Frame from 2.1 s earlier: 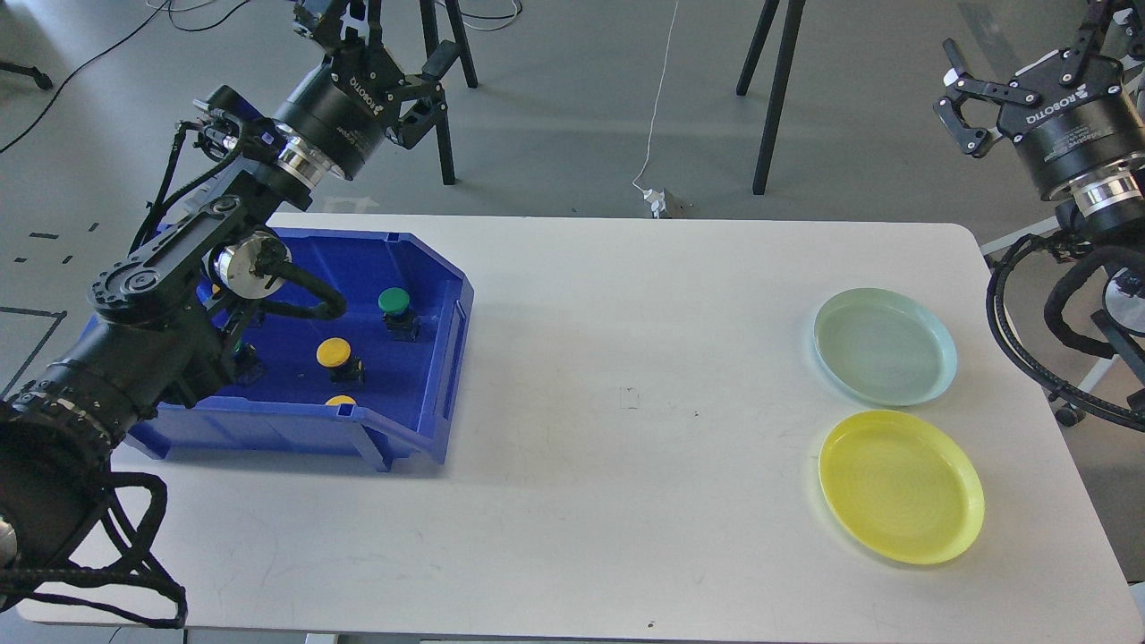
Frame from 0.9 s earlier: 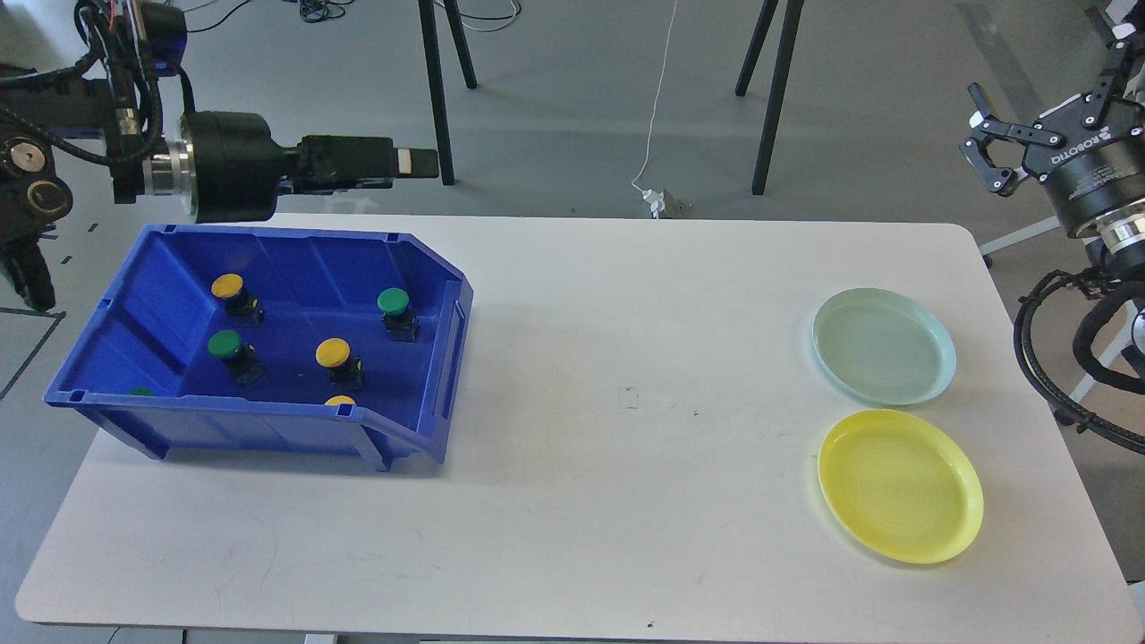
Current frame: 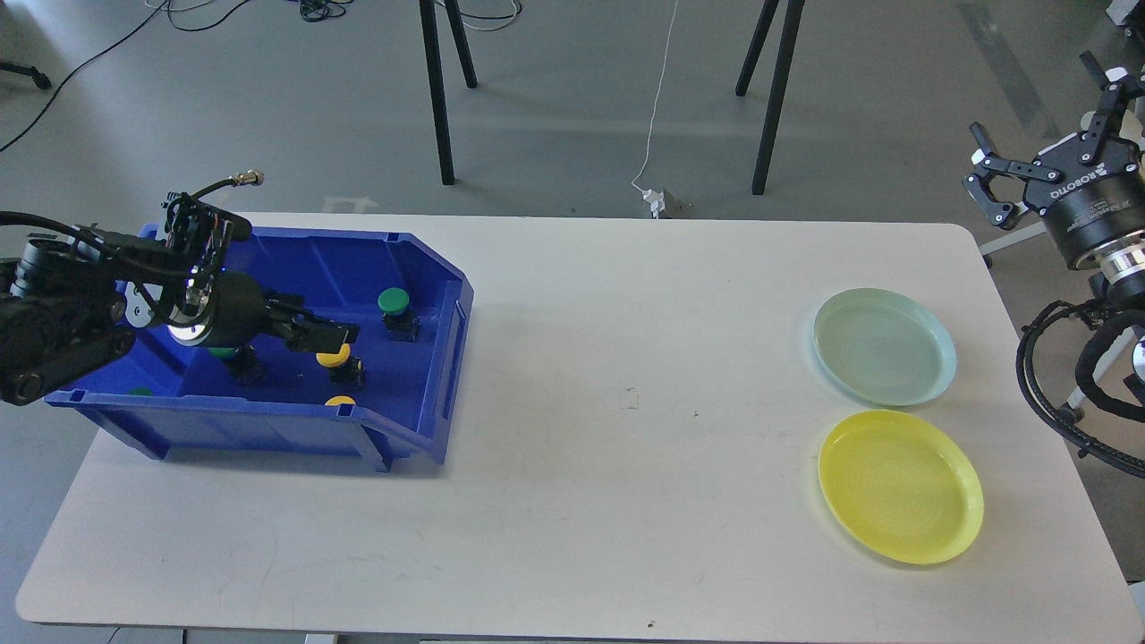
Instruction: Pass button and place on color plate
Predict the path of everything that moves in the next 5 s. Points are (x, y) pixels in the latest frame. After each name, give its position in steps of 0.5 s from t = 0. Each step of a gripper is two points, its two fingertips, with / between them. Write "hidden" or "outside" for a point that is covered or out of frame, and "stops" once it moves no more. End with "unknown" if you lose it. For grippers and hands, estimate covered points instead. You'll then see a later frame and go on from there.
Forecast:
yellow push button: (340, 361) (340, 361) (340, 361) (343, 354) (374, 271) (609, 189) (650, 214) (662, 222) (660, 222) (669, 227) (858, 347)
robot's left gripper: (343, 334)/(290, 309) (359, 362)/(309, 337) (354, 359)/(320, 344) (337, 360)/(337, 360) (342, 263)/(342, 263) (606, 188)/(606, 188) (637, 212)/(637, 212) (637, 213)/(637, 214) (636, 212)/(635, 214) (635, 187)/(620, 226) (634, 185)/(619, 226)
robot's right gripper: (1083, 54)/(981, 118) (1079, 64)/(979, 127) (1078, 74)/(978, 137) (1077, 80)/(978, 142) (1079, 94)/(983, 154) (954, 176)/(878, 255) (735, 202)/(683, 287) (683, 190)/(645, 253) (661, 208)/(657, 214) (675, 219)/(674, 221) (857, 333)/(856, 334)

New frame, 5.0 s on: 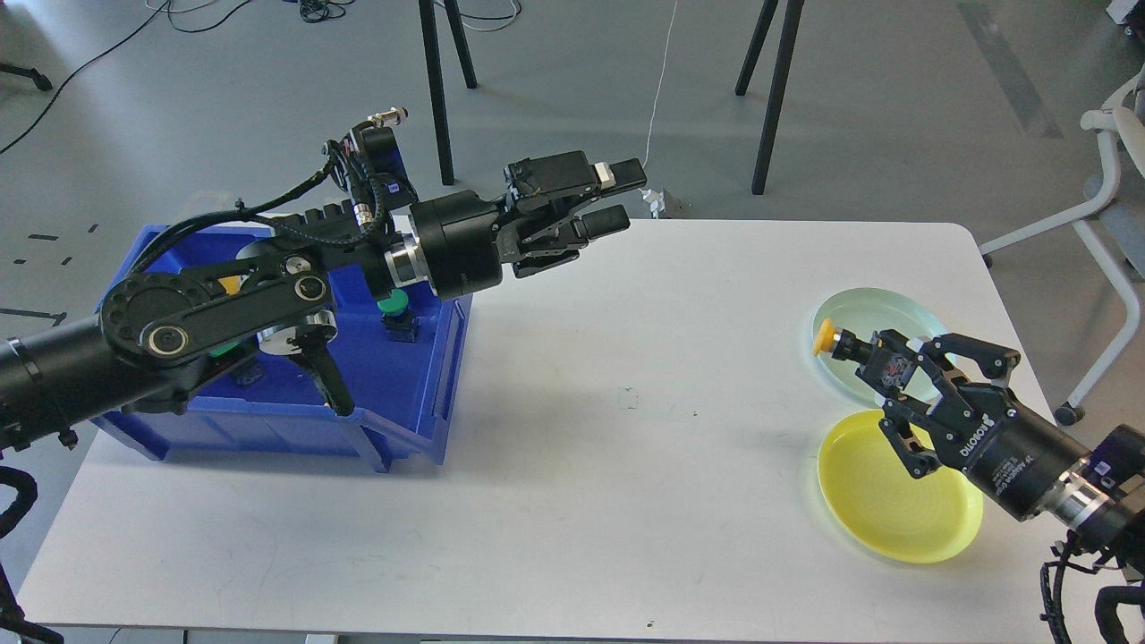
yellow push button: (866, 352) (960, 482) (937, 475) (913, 464) stops
robot's left gripper: (634, 185)/(619, 226) (635, 185)/(620, 226) (634, 185)/(619, 226) (632, 180)/(617, 223) (494, 103)/(488, 154) (256, 291)/(206, 277) (263, 321)/(209, 309) (256, 337)/(201, 327) (251, 345)/(202, 337) (237, 352)/(216, 348) (231, 349)/(228, 349)
robot's right gripper: (864, 342)/(864, 343) (966, 479)/(966, 481) (944, 443)/(924, 471) (949, 447)/(909, 501) (990, 268)/(919, 329) (987, 146)/(905, 215) (995, 158)/(914, 226) (990, 172)/(911, 239) (990, 179)/(911, 245) (990, 183)/(911, 248) (992, 189)/(914, 254)

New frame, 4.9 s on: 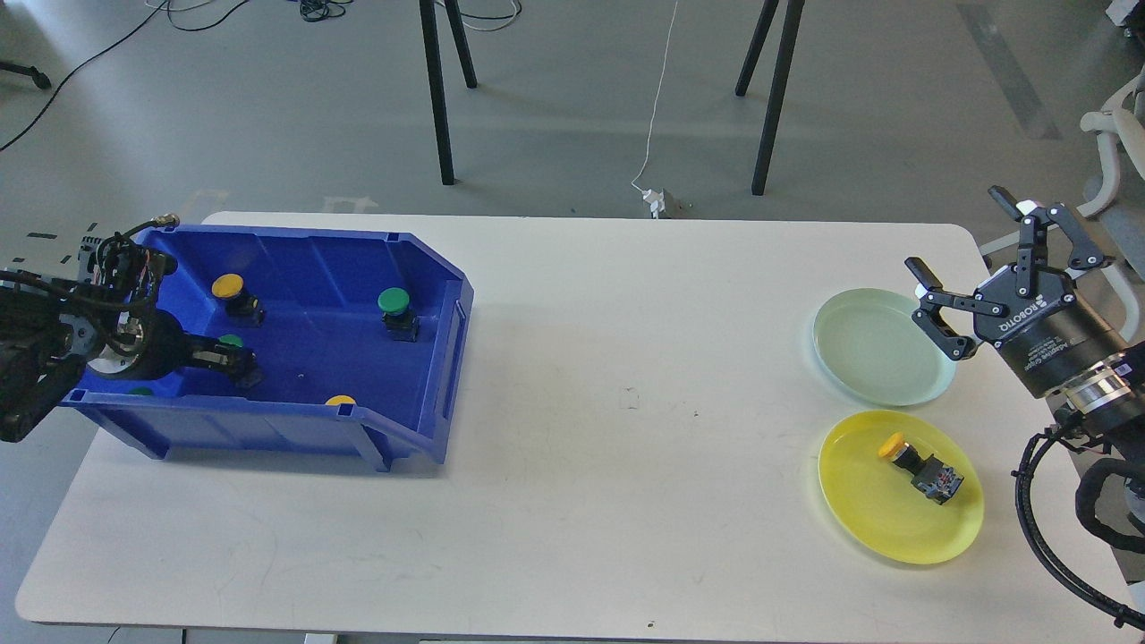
green push button: (236, 360) (327, 253) (494, 184) (623, 189) (635, 191) (633, 191) (632, 188) (700, 206) (893, 298) (879, 357) (893, 352)
robot's left gripper: (224, 354)/(222, 353) (300, 248)/(297, 248) (564, 170)/(562, 172) (604, 185)/(602, 188) (605, 188)/(604, 191) (605, 187)/(603, 191) (606, 173)/(592, 206) (607, 171)/(593, 207) (604, 165)/(590, 204) (603, 161)/(590, 201) (556, 117)/(556, 172)
robot's right gripper: (992, 189)/(914, 254) (992, 189)/(914, 254) (941, 192)/(864, 269) (764, 192)/(701, 277) (710, 150)/(651, 235) (661, 171)/(639, 205) (655, 184)/(654, 186) (701, 212)/(701, 212) (922, 312)/(921, 313) (920, 333)/(868, 380) (936, 217)/(867, 274)

